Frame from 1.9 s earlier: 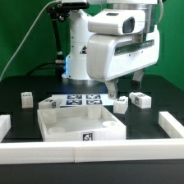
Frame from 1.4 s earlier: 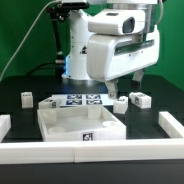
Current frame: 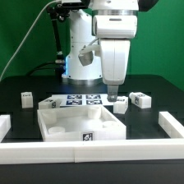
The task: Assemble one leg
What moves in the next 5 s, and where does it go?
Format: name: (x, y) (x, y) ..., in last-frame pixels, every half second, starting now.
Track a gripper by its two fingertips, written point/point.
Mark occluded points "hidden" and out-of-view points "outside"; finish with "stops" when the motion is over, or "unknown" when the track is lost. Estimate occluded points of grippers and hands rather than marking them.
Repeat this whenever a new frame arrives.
white square tabletop: (80, 124) (80, 124) (80, 124) (80, 124) (80, 124) (80, 124) (79, 125) (77, 126) (85, 126) (111, 127) (127, 129)
gripper: (112, 100)/(110, 92) (111, 101)/(109, 92) (99, 105)/(94, 96) (93, 106)/(88, 97) (79, 111)/(74, 103) (81, 118)/(77, 109) (80, 115)/(80, 112) (80, 114)/(80, 113) (88, 114)/(87, 114) (113, 115)/(113, 114) (129, 117)/(128, 117)

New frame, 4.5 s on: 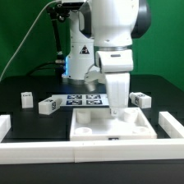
white square tabletop: (111, 127) (127, 129) (133, 129) stops
gripper: (113, 115)/(113, 114) (129, 117)/(128, 117) (131, 117)/(130, 116) (133, 122)/(128, 112) (133, 118)/(129, 108) (136, 96)/(136, 89) (132, 95)/(145, 90) (141, 94)/(161, 90) (140, 95)/(160, 91) (140, 96)/(160, 92) (139, 100)/(159, 96)

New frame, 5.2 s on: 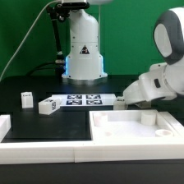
white table leg with tags: (141, 100) (141, 98) (142, 96) (145, 82) (148, 70) (147, 82) (146, 89) (144, 89) (143, 88) (147, 92) (153, 93)
gripper: (138, 102)/(158, 98) (137, 104)/(156, 100) (142, 103)/(151, 101) (146, 87)/(155, 85) (147, 71)/(157, 69) (146, 85)/(156, 82) (144, 88)/(154, 86) (138, 77)/(149, 76) (137, 81)/(148, 80) (145, 85)/(157, 84) (145, 82)/(157, 81)

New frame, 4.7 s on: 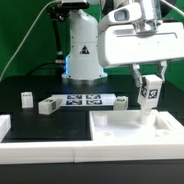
white table leg with tags: (149, 94) (155, 92) (164, 99) (166, 102) (169, 109) (167, 115) (164, 115) stops
gripper: (145, 86)/(157, 84) (150, 83)/(163, 82) (159, 88)/(172, 86) (160, 91)/(173, 89) (163, 101)/(176, 99) (162, 106)/(175, 104) (159, 106)/(172, 104) (151, 107)/(180, 103) (150, 101)/(178, 98) (156, 104)/outside (152, 102)/(182, 94)

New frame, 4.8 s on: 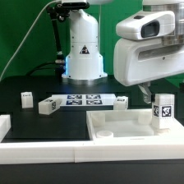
gripper: (153, 102)/(182, 94) (151, 108)/(180, 100) (156, 108)/(174, 103) (158, 107)/(172, 104) (157, 107)/(174, 107) (159, 106)/(173, 108) (150, 105)/outside (153, 106)/outside (154, 110)/(181, 103) (162, 108)/(174, 105) (159, 107)/(175, 107)

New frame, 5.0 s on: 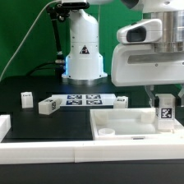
white table leg with tags: (165, 115) (166, 116) (169, 117) (168, 118) (168, 118) (168, 118) (168, 118) (168, 118) (167, 118) stops
gripper: (159, 107)/(175, 107) (157, 107)/(173, 109) (160, 106)/(170, 110) (159, 105)/(172, 112) (156, 105)/outside (155, 107)/outside (155, 110)/outside (161, 110)/(177, 110) (160, 110)/(174, 112) (164, 109)/(172, 112) (166, 109)/(170, 113)

